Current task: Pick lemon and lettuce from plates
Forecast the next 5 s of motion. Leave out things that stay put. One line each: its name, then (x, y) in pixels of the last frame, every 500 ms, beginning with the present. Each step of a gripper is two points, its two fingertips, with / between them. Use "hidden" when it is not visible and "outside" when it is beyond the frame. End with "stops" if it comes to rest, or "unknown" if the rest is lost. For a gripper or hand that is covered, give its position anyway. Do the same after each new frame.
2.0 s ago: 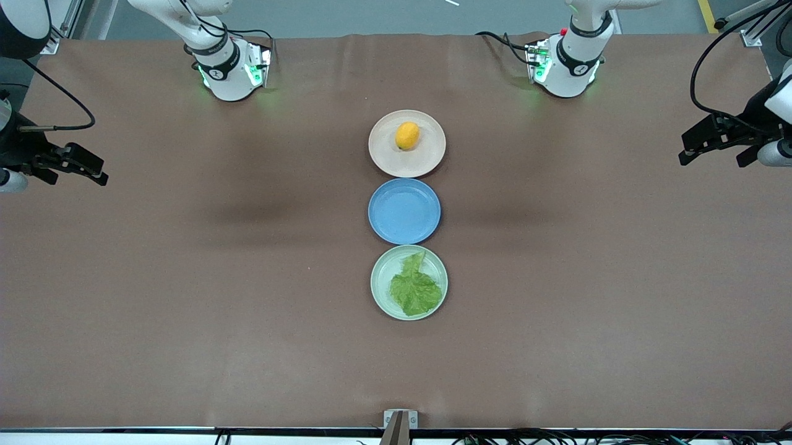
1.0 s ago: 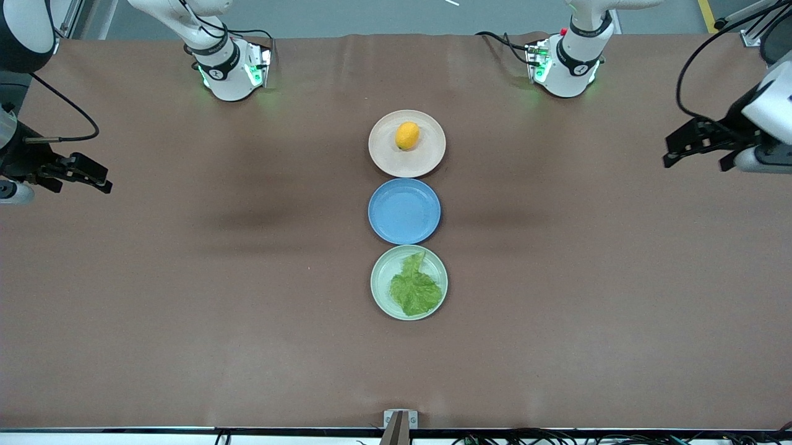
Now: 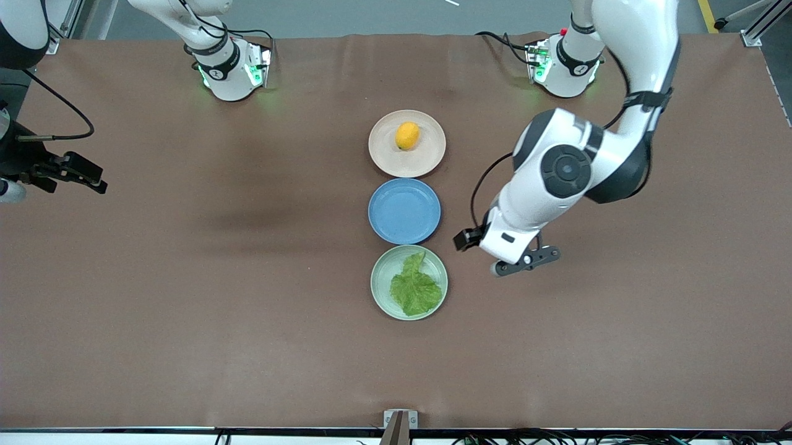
yellow lemon: (407, 136) (407, 136) (407, 136) (407, 136) (407, 136) (407, 136) (407, 136) (407, 136) (407, 136) (404, 139) (372, 154)
green lettuce leaf: (415, 287) (415, 287) (415, 287) (415, 287) (415, 287) (415, 287) (412, 289) (484, 269) (544, 249) (554, 241) (556, 241)
robot's left gripper: (465, 247)/(501, 236) (418, 281)/(444, 261) (412, 283)/(435, 262) (416, 287)/(434, 271) (420, 287)/(431, 276) (423, 285)/(426, 282) (417, 291)/(418, 290) (486, 273)/(487, 273) (558, 247)/(559, 247) (561, 241)/(562, 240) (566, 239)/(569, 239)
robot's right gripper: (56, 189)/(103, 190) (59, 194)/(105, 195) (45, 197)/(92, 200) (81, 211)/(127, 210) (116, 209)/(159, 207) (246, 167)/(285, 178) (338, 139)/(369, 151) (378, 128)/(406, 139) (391, 135)/(417, 146) (396, 140)/(413, 147) (359, 165)/(379, 173)

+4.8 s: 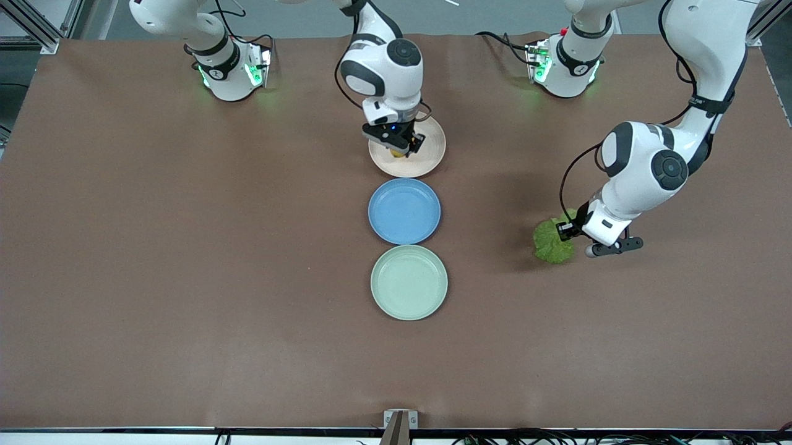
yellow lemon: (400, 143) (339, 167) (278, 191) (219, 215) stops
robot's left gripper: (563, 239)/(564, 239) (566, 243)/(578, 241) (580, 237)/(615, 232) (619, 212)/(661, 206) (669, 183)/(719, 178) (683, 176)/(733, 174) (684, 176)/(734, 174) (677, 177)/(728, 175) (676, 174)/(728, 173) (682, 164)/(736, 163) (685, 166)/(738, 165)
robot's right gripper: (388, 148)/(406, 156) (309, 188)/(331, 193) (233, 215)/(256, 216) (206, 224)/(227, 223) (211, 227)/(232, 224) (191, 232)/(224, 229) (127, 229)/(169, 225) (87, 225)/(136, 223) (96, 215)/(142, 212) (93, 193)/(139, 191) (93, 182)/(139, 179)

